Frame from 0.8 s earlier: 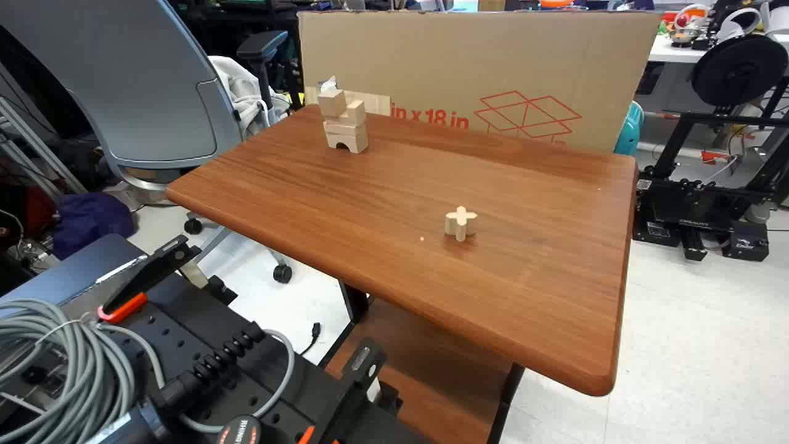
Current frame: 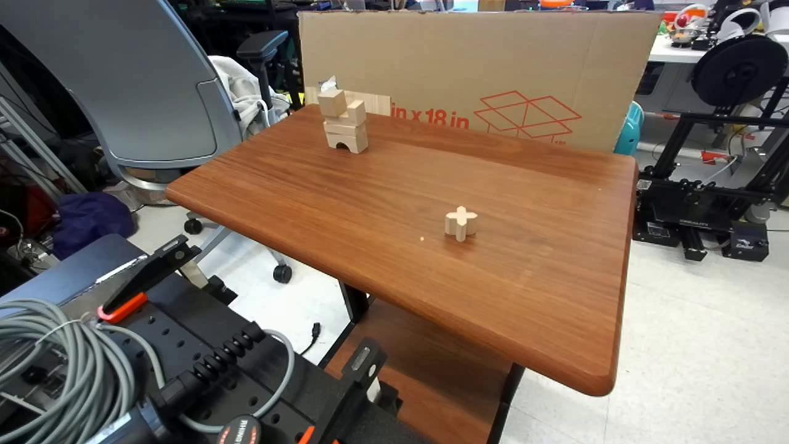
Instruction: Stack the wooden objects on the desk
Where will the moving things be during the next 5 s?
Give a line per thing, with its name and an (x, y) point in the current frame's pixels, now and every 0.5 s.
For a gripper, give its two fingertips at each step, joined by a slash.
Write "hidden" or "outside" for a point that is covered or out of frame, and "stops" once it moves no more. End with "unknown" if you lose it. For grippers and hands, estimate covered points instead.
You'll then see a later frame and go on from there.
wooden star-shaped block: (461, 223) (461, 223) (461, 223) (461, 223) (461, 223) (461, 223) (461, 222) (460, 209) (460, 197) (403, 90) (375, 60)
gripper: outside outside outside (436, 90)/(357, 56) (453, 181)/(384, 148) (477, 214)/(409, 181) (494, 237)/(428, 203) (491, 239)/(447, 216) (480, 196)/(462, 188) (437, 92)/(420, 86) outside

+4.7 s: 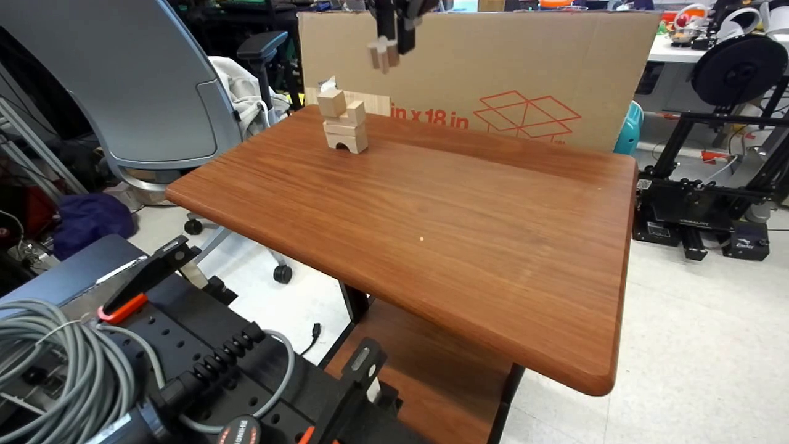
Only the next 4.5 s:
wooden star-shaped block: (383, 54) (371, 63) (359, 71) (347, 79) (339, 82) (331, 84) stops
gripper: (405, 51)/(388, 44) outside (345, 41)/(333, 36) (364, 79)/(353, 75) (354, 73)/(342, 70) (343, 90)/(332, 88) (342, 82)/(331, 80) (344, 76)/(332, 74) (356, 73)/(323, 68) outside

